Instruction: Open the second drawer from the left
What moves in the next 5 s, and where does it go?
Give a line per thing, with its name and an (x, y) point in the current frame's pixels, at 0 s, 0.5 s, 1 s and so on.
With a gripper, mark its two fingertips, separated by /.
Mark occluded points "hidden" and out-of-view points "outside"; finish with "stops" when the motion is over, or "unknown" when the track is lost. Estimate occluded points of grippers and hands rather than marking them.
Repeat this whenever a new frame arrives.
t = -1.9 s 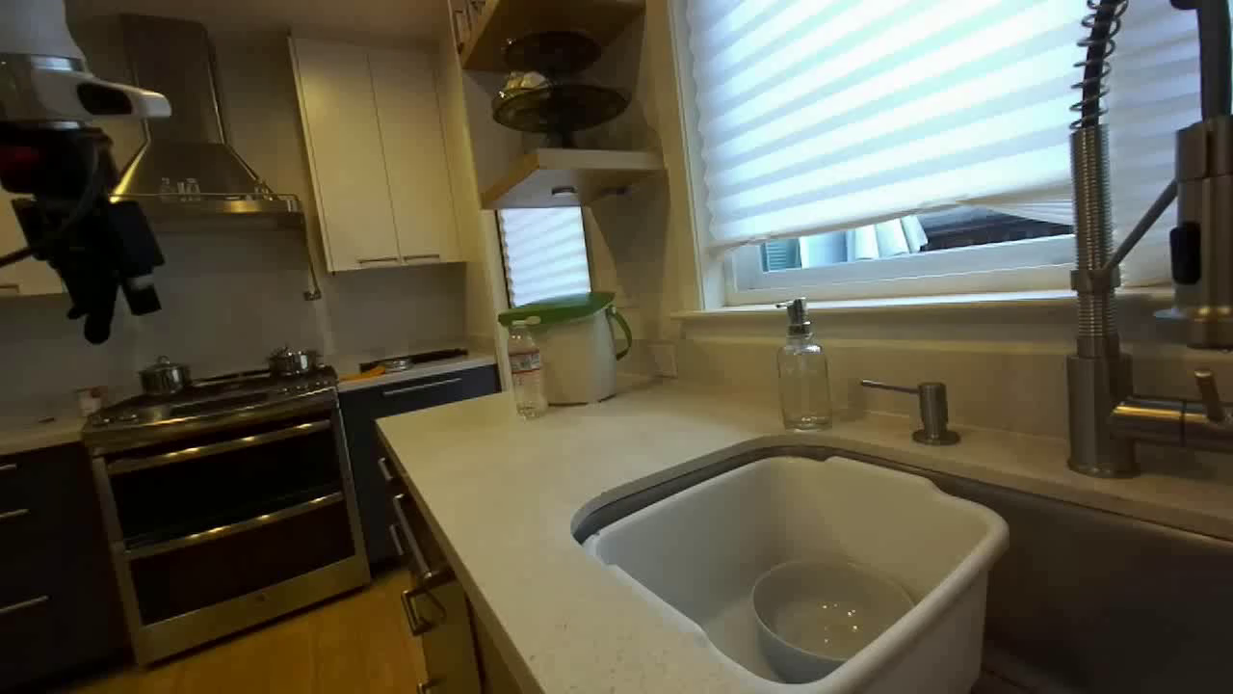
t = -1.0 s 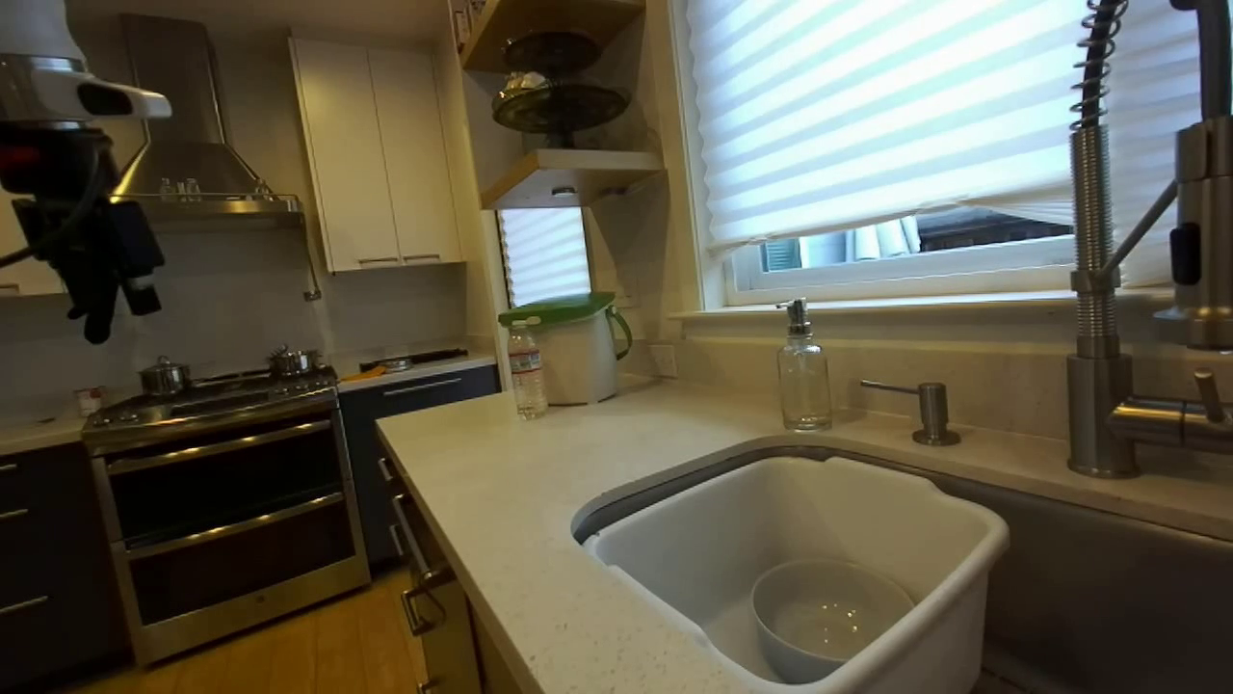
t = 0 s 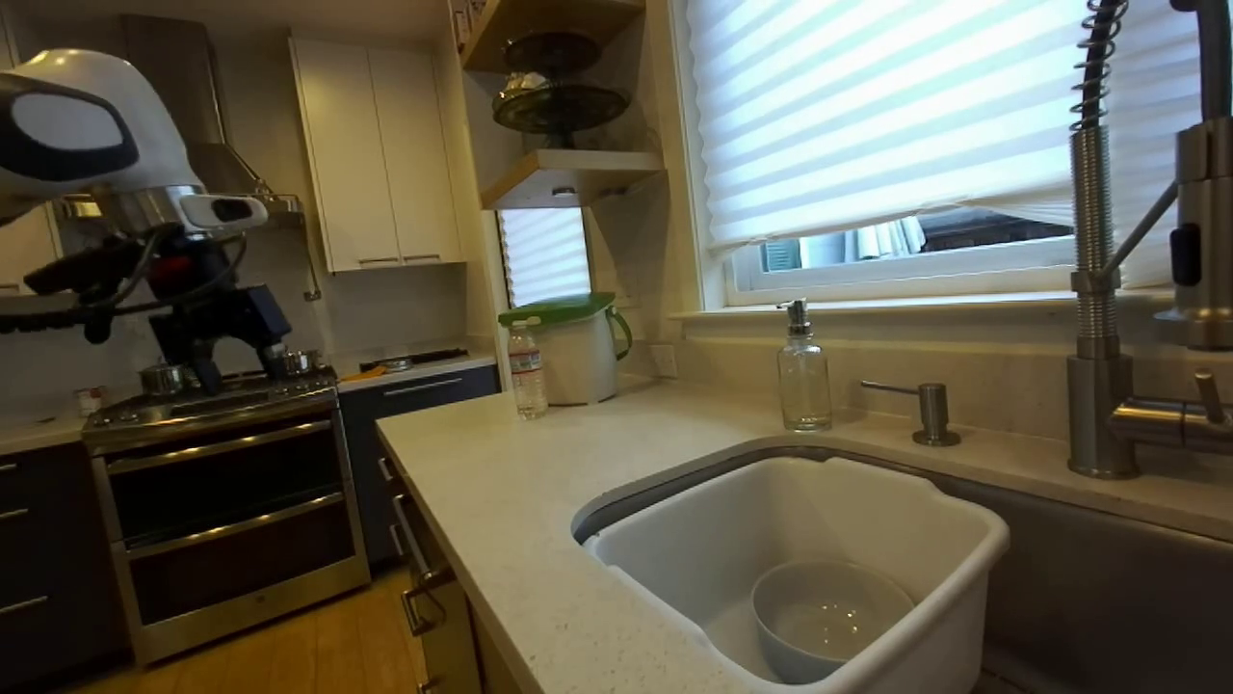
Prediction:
gripper: (283, 380)/(225, 396) (308, 436)/(246, 451) (310, 442)/(247, 457) (335, 454)/(281, 482) (358, 491)/(308, 528) (371, 502)/(321, 540) (384, 495)/(340, 540) (396, 498)/(360, 549) (410, 509)/(379, 563) (413, 518)/(383, 572) (410, 515)/(374, 565)

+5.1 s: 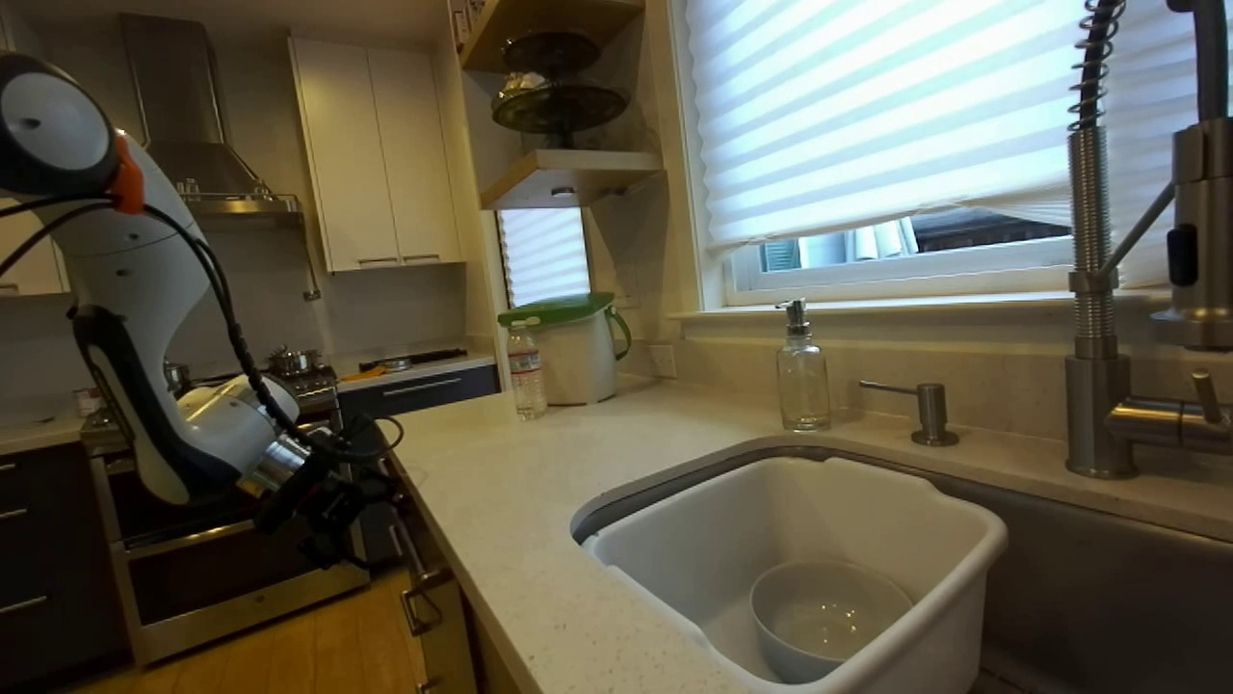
dark pull-out trash drawer: (437, 609) (433, 609) (423, 609) (406, 609) (370, 614) (316, 621) (294, 625) (275, 628) stops
gripper: (408, 515)/(371, 564) (406, 516)/(363, 562) (392, 525)/(342, 566) (374, 527)/(319, 563) (294, 546)/(226, 579) (216, 566)/(138, 598) (150, 574)/(63, 593) (134, 539)/(49, 552) (188, 512)/(124, 519) (233, 532)/(184, 531) (226, 561)/(174, 561)

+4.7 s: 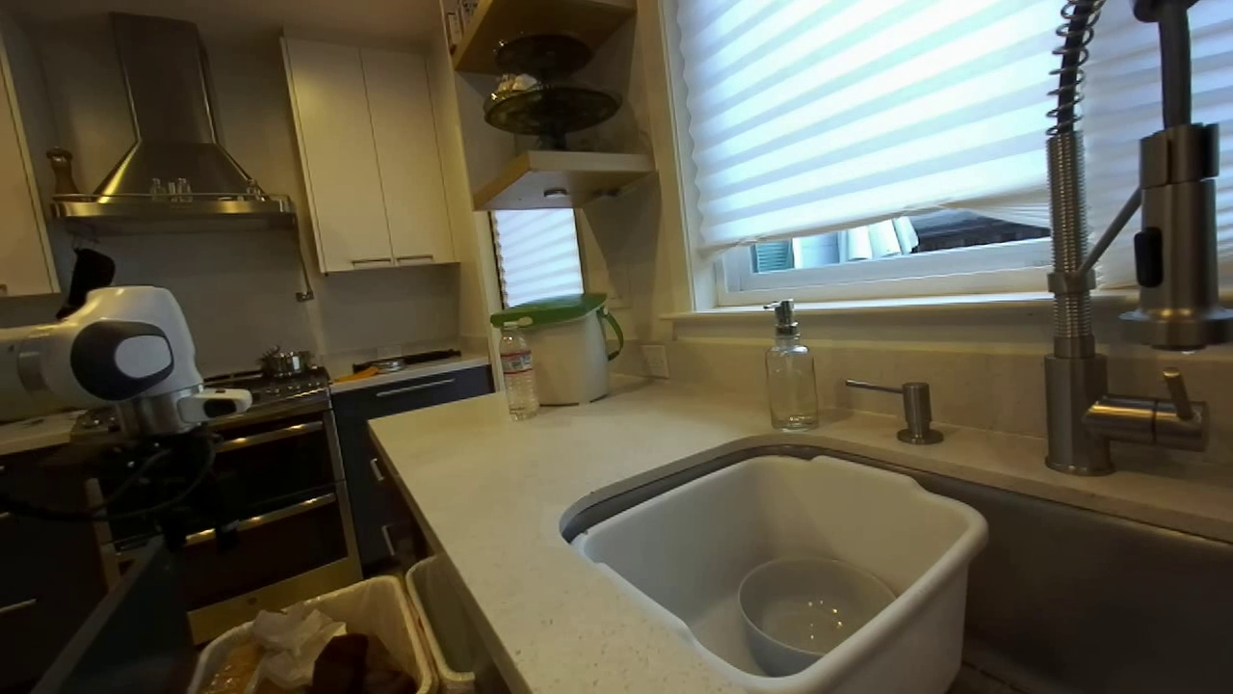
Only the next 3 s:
gripper: (231, 547)/(182, 547) (220, 566)/(165, 567) (219, 567)/(156, 569) (206, 573)/(141, 576) (213, 529)/(149, 541) (194, 461)/(127, 481) (179, 421)/(103, 450)

